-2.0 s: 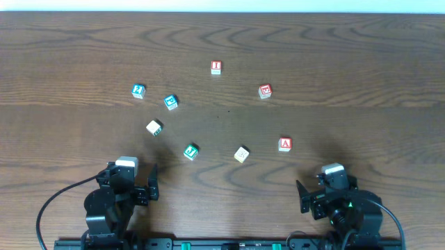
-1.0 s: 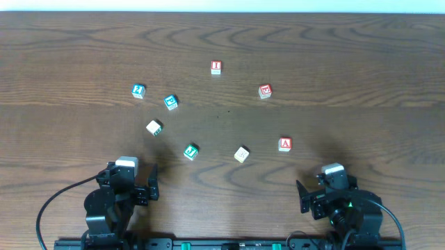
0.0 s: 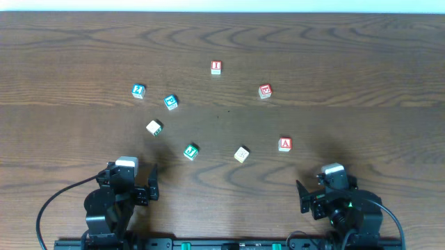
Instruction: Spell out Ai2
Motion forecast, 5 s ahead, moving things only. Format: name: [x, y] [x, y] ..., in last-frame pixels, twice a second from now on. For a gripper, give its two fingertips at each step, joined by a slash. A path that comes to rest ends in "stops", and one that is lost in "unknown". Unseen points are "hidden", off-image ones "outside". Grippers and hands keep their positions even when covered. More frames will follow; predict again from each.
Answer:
right gripper: [297, 181]/[341, 171] [290, 162]/[327, 147] [286, 160]/[316, 145] [282, 159]/[304, 142] [245, 94]/[268, 86] [217, 62]/[244, 59] [200, 69]/[234, 65] [203, 71]/[232, 68] [205, 72]/[229, 70] [208, 73]/[225, 71] [211, 72]/[222, 71]

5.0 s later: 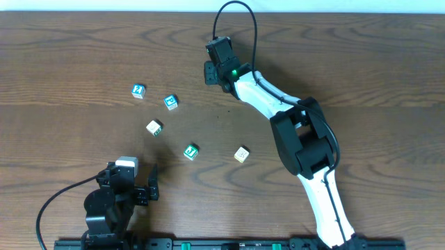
right gripper: [211, 72]/[222, 71] [212, 72]/[224, 71] [215, 80]/[227, 79] [219, 97]/[231, 97] [222, 112]/[233, 112] [221, 114]/[233, 114] [221, 114]/[233, 114] [221, 114]/[233, 114] [218, 113]/[235, 113] [217, 113]/[236, 113] [225, 117]/[244, 115]

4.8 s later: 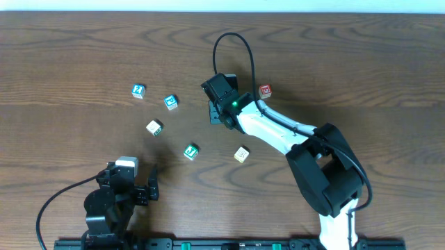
right gripper: [217, 114]/[236, 112] [236, 121]/[256, 120] [255, 128]/[275, 127] [267, 144]/[287, 144] [276, 146]/[294, 147] [278, 145]/[292, 146] [278, 142]/[290, 142] [243, 93]/[256, 92] [213, 96]/[225, 96] [202, 108]/[213, 108] [203, 111]/[215, 111]

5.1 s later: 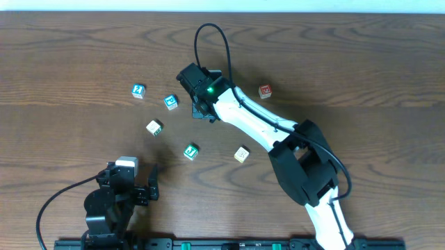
left gripper: [155, 165]/[109, 164] [155, 165]/[109, 164] [155, 165]/[109, 164] [155, 165]/[109, 164] [155, 165]/[109, 164] [157, 165]/[108, 163] [155, 155]/[109, 155] [151, 139]/[111, 140] [149, 108]/[118, 106] [147, 81]/[126, 74] [149, 92]/[128, 85]
right gripper: [204, 111]/[216, 111] [205, 113]/[217, 112] [203, 112]/[219, 111] [202, 95]/[221, 94] [238, 80]/[259, 80] [288, 132]/[317, 119] [311, 179]/[348, 157] [321, 197]/[363, 176] [330, 192]/[377, 176] [339, 182]/[389, 172] [342, 178]/[393, 172]

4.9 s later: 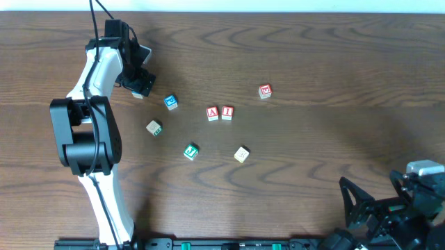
blue number 2 block: [138, 91] hidden [138, 91] [138, 91] hidden hidden hidden hidden [244, 108] [244, 110] [243, 112]
left gripper: [149, 91]/[128, 84] [147, 94]/[129, 87] [146, 93]/[131, 88] [144, 93]/[133, 89] [159, 82]/[147, 78] [174, 70]/[162, 67] [234, 84]/[222, 81] [263, 108]/[251, 105] [254, 109]/[242, 107] [250, 111]/[238, 109] [250, 113]/[237, 111]
right gripper: [342, 178]/[393, 172] [342, 178]/[392, 172] [342, 178]/[392, 172] [342, 178]/[392, 172] [342, 177]/[392, 172] [343, 177]/[392, 172] [346, 176]/[397, 172] [351, 176]/[402, 171] [354, 173]/[407, 170] stops

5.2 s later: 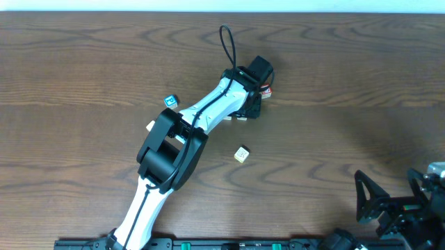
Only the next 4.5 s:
left gripper: [250, 113]/[236, 112] [225, 91]/[213, 91] [200, 70]/[189, 70] [175, 48]/[165, 49] [168, 52]/[165, 53] [182, 82]/[180, 83] [197, 111]/[195, 114] [202, 110]/[201, 113] [205, 111]/[204, 114] [208, 111]/[207, 114]
right gripper: [357, 172]/[410, 169] [339, 170]/[378, 156] [321, 168]/[345, 143] [302, 166]/[312, 131] [282, 120]/[282, 109] [268, 120]/[269, 113] [254, 120]/[255, 117] [252, 115]/[254, 112] [249, 115]/[250, 112] [245, 116]/[246, 113]

